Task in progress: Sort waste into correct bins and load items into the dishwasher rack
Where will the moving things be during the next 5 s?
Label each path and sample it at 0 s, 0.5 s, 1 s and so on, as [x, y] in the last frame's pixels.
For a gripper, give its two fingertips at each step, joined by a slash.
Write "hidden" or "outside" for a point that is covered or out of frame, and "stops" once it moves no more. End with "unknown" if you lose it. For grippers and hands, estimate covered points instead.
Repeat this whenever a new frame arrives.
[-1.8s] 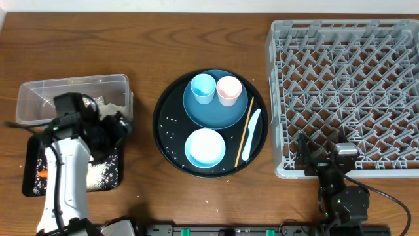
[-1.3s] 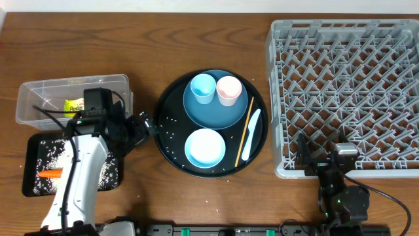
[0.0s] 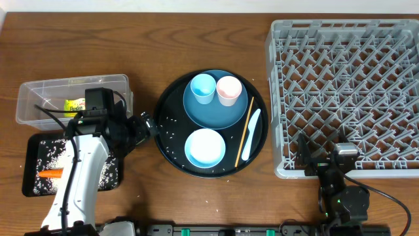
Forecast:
light blue cup: [204, 88] [204, 88] [204, 88] [204, 88] [204, 88] [204, 88] [204, 88] [204, 89] [190, 102] [196, 107] [202, 112]
robot's left gripper: [136, 144]/[161, 128] [136, 144]/[161, 128] [136, 144]/[161, 127] [148, 118]/[170, 105] [184, 104]/[206, 100] [183, 92]/[205, 87] [190, 94]/[203, 90] [195, 88]/[196, 87] [179, 104]/[180, 104] [189, 106]/[189, 106] [191, 109]/[191, 109]

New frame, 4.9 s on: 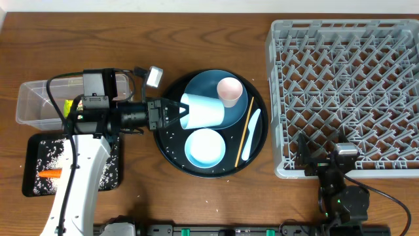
light blue cup: [202, 111] [202, 112] [202, 113] [202, 114] [202, 115] [211, 121] [221, 129] stops
robot's left gripper: [191, 108]/[191, 108] [192, 109]/[192, 109] [192, 110]/[193, 111] [192, 112]/[193, 112] [192, 112]/[193, 112] [201, 117]/[201, 117] [212, 124]/[212, 124] stops
robot's right gripper: [302, 134]/[338, 133] [301, 135]/[336, 132] [289, 138]/[314, 135] [269, 172]/[280, 145] [263, 164]/[267, 136] [261, 161]/[261, 130] [247, 170]/[245, 134] [244, 162]/[245, 124] [240, 158]/[242, 121] [231, 156]/[231, 117] [225, 152]/[224, 117]

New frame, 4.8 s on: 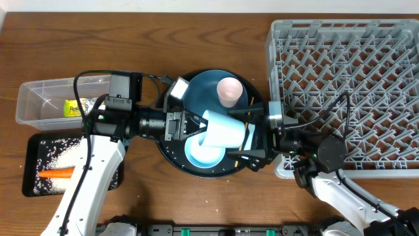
robot's left gripper: [212, 125]/[212, 125] [212, 125]/[212, 125] [212, 125]/[212, 125] [212, 125]/[212, 125] [209, 119]/[210, 120] [205, 115]/[207, 116] [210, 116]/[211, 116] [211, 117]/[212, 118] [183, 104]/[183, 104] [199, 120]/[199, 120] [199, 120]/[199, 120]
robot's right gripper: [228, 152]/[228, 115] [225, 152]/[224, 118] [224, 149]/[223, 121] [223, 145]/[223, 123] [225, 138]/[226, 118] [225, 141]/[225, 121] [225, 145]/[224, 125] [224, 146]/[223, 127] [229, 136]/[229, 117] stops

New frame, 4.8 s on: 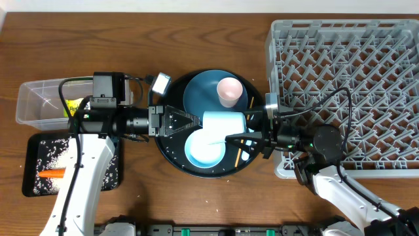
light blue cup: [224, 127] [225, 126] [225, 124] [225, 123] [227, 120] [247, 97] [283, 57] [328, 46] [363, 100] [382, 123] [394, 130]
robot's left gripper: [199, 120]/[199, 120] [208, 126]/[208, 126] [209, 122]/[209, 122] [210, 114]/[210, 115] [203, 101]/[203, 101] [187, 89]/[187, 89] [185, 95]/[185, 95] [171, 98]/[172, 98] [159, 102]/[180, 95] stops
robot's right gripper: [227, 135]/[228, 118] [228, 135]/[229, 117] [227, 134]/[228, 117] [226, 134]/[228, 118] [227, 135]/[228, 118] [247, 108]/[249, 96] [290, 54]/[291, 48] [330, 50]/[337, 58] [364, 101]/[384, 110] [382, 117]/[400, 127] [397, 119]/[414, 131]

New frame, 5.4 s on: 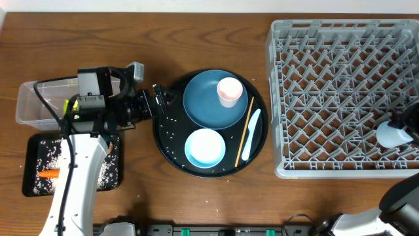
robot's right gripper: [396, 125]/[411, 137] [398, 123]/[411, 137] [398, 123]/[411, 137] [399, 124]/[412, 137] [401, 123]/[414, 136] [402, 124]/[416, 137] [402, 124]/[416, 137] [400, 124]/[415, 137] [393, 118]/outside [382, 120]/[387, 127] [346, 123]/[348, 124]

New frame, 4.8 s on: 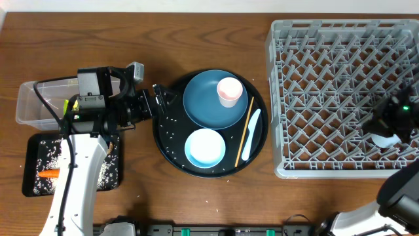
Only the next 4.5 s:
pink cup: [229, 92] [229, 92] [229, 92] [229, 92] [229, 92] [230, 91] [228, 87] [217, 76] [227, 88] [234, 98]
robot's left gripper: [159, 102]/[180, 95] [159, 102]/[180, 95] [157, 94]/[179, 89] [173, 91]/[195, 89] [208, 87]/[224, 83] [214, 93]/[228, 89] [218, 89]/[219, 89] [202, 74]/[202, 74] [213, 87]/[213, 87] [226, 91]/[227, 91]
robot's right gripper: [363, 127]/[363, 127] [312, 113]/[338, 128] [302, 114]/[329, 125] [303, 117]/[328, 127] [304, 117]/[328, 127] [304, 117]/[328, 127] [303, 117]/[329, 128] [290, 110]/[309, 118] [274, 95]/[272, 86] [260, 99]/[256, 85]

